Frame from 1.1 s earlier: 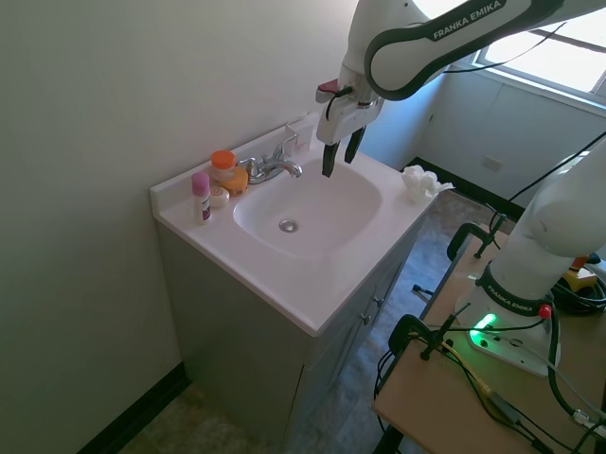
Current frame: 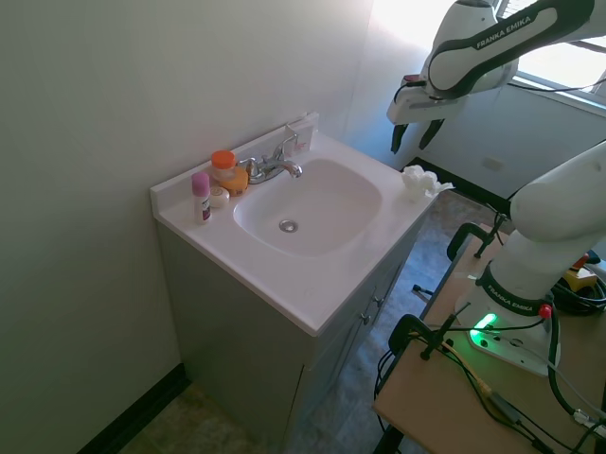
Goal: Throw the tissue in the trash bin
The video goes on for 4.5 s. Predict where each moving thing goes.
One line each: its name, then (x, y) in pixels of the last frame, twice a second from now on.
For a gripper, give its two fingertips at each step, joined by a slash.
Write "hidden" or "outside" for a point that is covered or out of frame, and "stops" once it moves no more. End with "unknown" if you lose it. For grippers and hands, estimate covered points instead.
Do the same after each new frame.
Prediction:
crumpled white tissue: (423, 184) (423, 184) (422, 184) (418, 184) (416, 183) (417, 159) (415, 154) (395, 165) (397, 172) hidden
robot gripper: (394, 153)/(421, 149) (401, 174)/(427, 171) (398, 187)/(423, 183) (399, 184)/(415, 179) (401, 178)/(410, 176) (408, 150)/(415, 149) (409, 144)/(415, 145) (387, 155)/(392, 157) (388, 163)/(394, 165) (388, 166)/(399, 170)

